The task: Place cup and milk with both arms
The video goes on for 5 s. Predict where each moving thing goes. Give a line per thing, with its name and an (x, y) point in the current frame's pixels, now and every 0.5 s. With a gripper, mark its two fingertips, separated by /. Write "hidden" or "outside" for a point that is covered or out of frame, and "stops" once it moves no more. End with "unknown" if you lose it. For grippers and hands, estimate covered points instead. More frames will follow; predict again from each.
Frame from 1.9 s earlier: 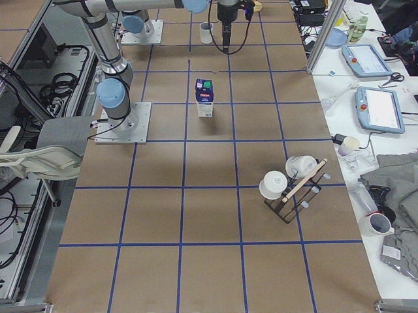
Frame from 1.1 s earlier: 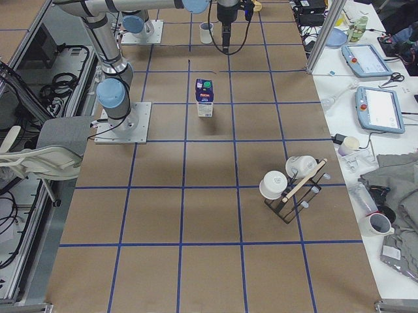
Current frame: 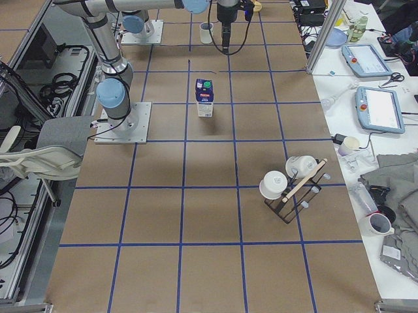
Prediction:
white cup: (206, 33) (206, 33) (206, 33) (206, 33) (206, 33) (206, 33) (215, 35) (227, 38) (237, 41) (237, 58) (237, 63)
left gripper: (226, 53)/(226, 47) (225, 56)/(225, 50) (223, 63)/(223, 56) (222, 64)/(222, 58) (222, 62)/(222, 55) (222, 59)/(222, 53) (223, 58)/(223, 52) (224, 58)/(224, 52) (225, 58)/(225, 52) (225, 58)/(225, 52) (223, 62)/(223, 56)
right gripper: outside outside (207, 29)/(207, 24) (207, 29)/(207, 25) (207, 29)/(207, 26) (207, 29)/(207, 27) (216, 31)/(216, 29) (226, 34)/(226, 31) (236, 37)/(236, 34) (236, 53)/(236, 50) (236, 57)/(236, 53)

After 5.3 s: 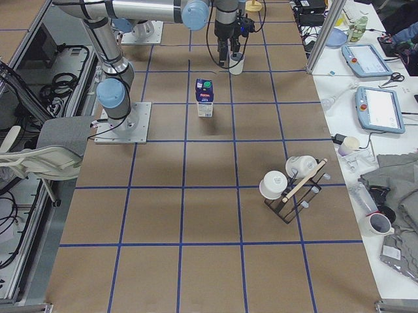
blue and white milk carton: (204, 98) (204, 98) (204, 98) (204, 98) (216, 94) (228, 91) (231, 81) (234, 71) (235, 67) stops
left gripper: (222, 67)/(222, 60) (214, 79)/(215, 72) (207, 91)/(208, 83) (206, 90)/(207, 85) (218, 85)/(218, 80) (229, 80)/(229, 76) (232, 71)/(232, 66) (235, 62)/(235, 57) (234, 56)/(234, 51) (232, 51)/(232, 46) (229, 47)/(229, 41)

